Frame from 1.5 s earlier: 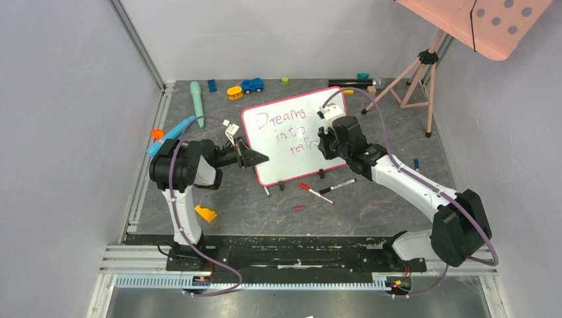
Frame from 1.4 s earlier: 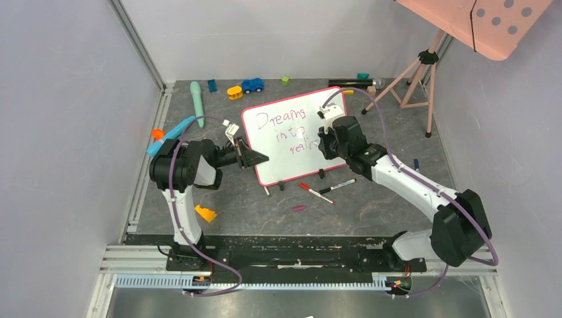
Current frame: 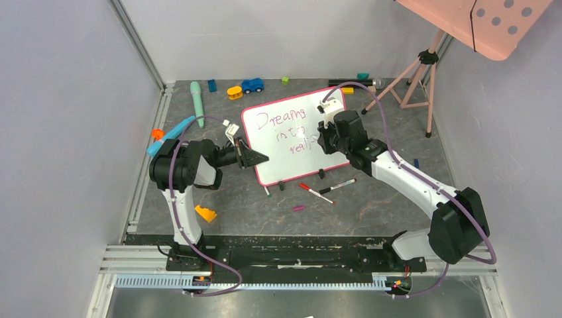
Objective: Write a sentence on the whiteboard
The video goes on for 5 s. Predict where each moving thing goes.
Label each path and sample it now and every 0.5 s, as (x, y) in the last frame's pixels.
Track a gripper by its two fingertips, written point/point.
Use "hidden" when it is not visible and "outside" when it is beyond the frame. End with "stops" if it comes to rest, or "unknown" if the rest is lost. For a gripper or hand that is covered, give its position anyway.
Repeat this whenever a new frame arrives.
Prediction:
white marker with magenta ink: (322, 141) (325, 147) (326, 150) (328, 147) (328, 144) (328, 144) (329, 146) (331, 150) (332, 153) (329, 151) (327, 141)
robot's right gripper: (321, 139)/(322, 139) (323, 147)/(324, 147) (324, 150)/(326, 149) (326, 146)/(328, 145) (327, 144)/(328, 144) (327, 142)/(328, 141) (329, 149)/(330, 148) (329, 142)/(331, 142) (331, 148)/(332, 147) (327, 154)/(328, 154) (327, 134)/(328, 133)

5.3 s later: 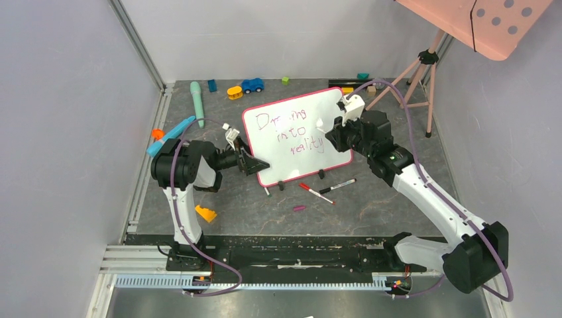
white marker with magenta ink: (329, 134) (339, 143) (338, 146) (335, 148) (336, 147) (336, 143) (333, 139) (333, 137) (335, 136) (343, 139) (354, 153)
robot's left gripper: (265, 155)/(269, 164) (265, 156)/(268, 163) (266, 158)/(268, 162) (266, 158)/(268, 162) (266, 158)/(268, 162) (264, 156)/(269, 165) (259, 153)/(266, 163) (245, 154)/(257, 163) (225, 133)/(241, 132) (197, 166)/(218, 156) (244, 184)/(264, 187)
robot's right gripper: (328, 133)/(329, 133) (336, 142)/(338, 141) (336, 146)/(337, 145) (334, 147)/(335, 147) (335, 147)/(336, 147) (334, 140)/(335, 140) (332, 139)/(333, 138) (331, 135)/(332, 135) (332, 132)/(334, 132) (338, 133)/(339, 132) (350, 150)/(351, 150)

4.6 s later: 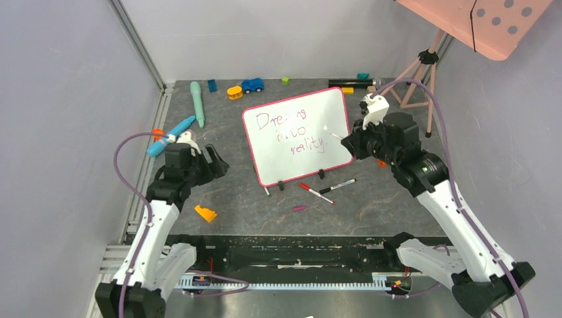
white marker with magenta ink: (345, 141) (357, 157) (369, 166) (375, 168) (376, 167) (365, 171) (351, 176) (337, 182) (329, 189) (328, 196) (327, 195)
robot's left gripper: (208, 173)/(227, 166) (265, 194)/(282, 205) (293, 202)/(303, 214) (301, 204)/(308, 214) (302, 204)/(306, 209) (300, 207)/(302, 210) (301, 207)/(301, 207) (297, 208)/(297, 208) (303, 203)/(303, 203) (307, 201)/(307, 201) (310, 202)/(310, 202)
robot's right gripper: (343, 139)/(345, 139) (354, 156)/(355, 156) (370, 166)/(371, 166) (373, 166)/(375, 165) (373, 165)/(375, 165) (372, 165)/(373, 164) (364, 169)/(365, 169) (338, 181)/(339, 181) (328, 191)/(329, 191) stops

